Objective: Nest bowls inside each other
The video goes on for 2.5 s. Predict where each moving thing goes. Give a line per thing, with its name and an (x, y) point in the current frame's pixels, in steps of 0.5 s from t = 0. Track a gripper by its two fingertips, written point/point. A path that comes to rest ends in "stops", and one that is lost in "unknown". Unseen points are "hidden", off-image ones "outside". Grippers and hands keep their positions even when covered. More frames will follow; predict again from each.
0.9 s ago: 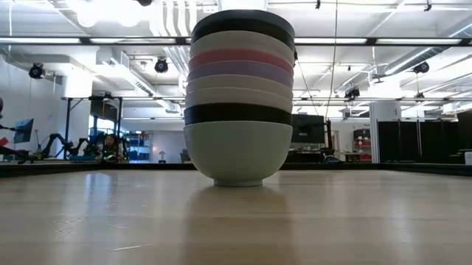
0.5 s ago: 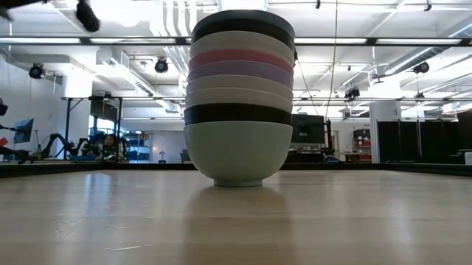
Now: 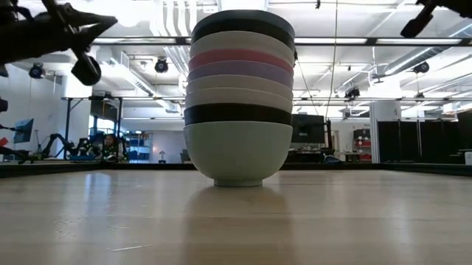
robot's left gripper: (119, 21)/(119, 21) (109, 56)/(109, 56) (91, 59)/(91, 59) (93, 64)/(93, 64) stops
robot's right gripper: outside (380, 11)/(380, 11) (367, 69)/(367, 69) (367, 74)/(367, 74) stops

